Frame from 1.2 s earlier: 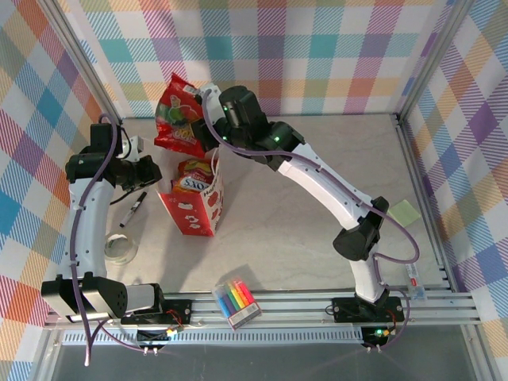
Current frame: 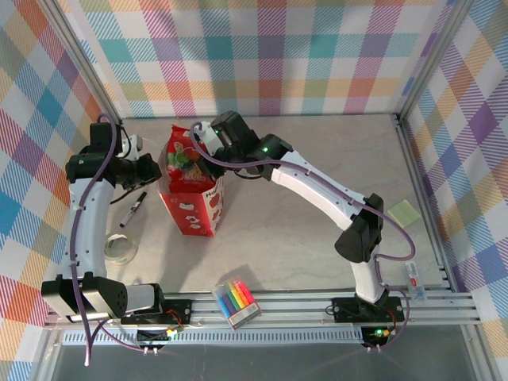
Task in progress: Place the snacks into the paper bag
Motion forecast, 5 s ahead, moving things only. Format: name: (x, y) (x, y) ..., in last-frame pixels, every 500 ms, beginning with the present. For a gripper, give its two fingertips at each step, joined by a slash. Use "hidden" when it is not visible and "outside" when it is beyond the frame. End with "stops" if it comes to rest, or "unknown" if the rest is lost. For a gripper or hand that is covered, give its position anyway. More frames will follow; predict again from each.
red snack packet: (189, 162) (188, 165) (189, 176) (190, 179) (190, 179) (190, 179) (190, 179) (190, 179) (190, 179) (192, 179) (195, 179)
robot's left gripper: (156, 176)/(158, 174) (156, 176)/(158, 174) (156, 176)/(158, 174) (155, 176)/(159, 174) (145, 172)/(157, 166) (96, 163)/(113, 155) (106, 209)/(121, 202) (118, 198)/(132, 190) (136, 201)/(149, 194) (153, 188)/(168, 185) (161, 189)/(176, 187)
robot's right gripper: (198, 165)/(199, 164) (198, 168)/(199, 167) (193, 172)/(200, 167) (190, 166)/(203, 155) (212, 148)/(231, 130) (284, 142)/(313, 126) (335, 159)/(367, 157) (348, 177)/(377, 183) (346, 182)/(373, 188) (342, 181)/(368, 184) (337, 181)/(363, 182)

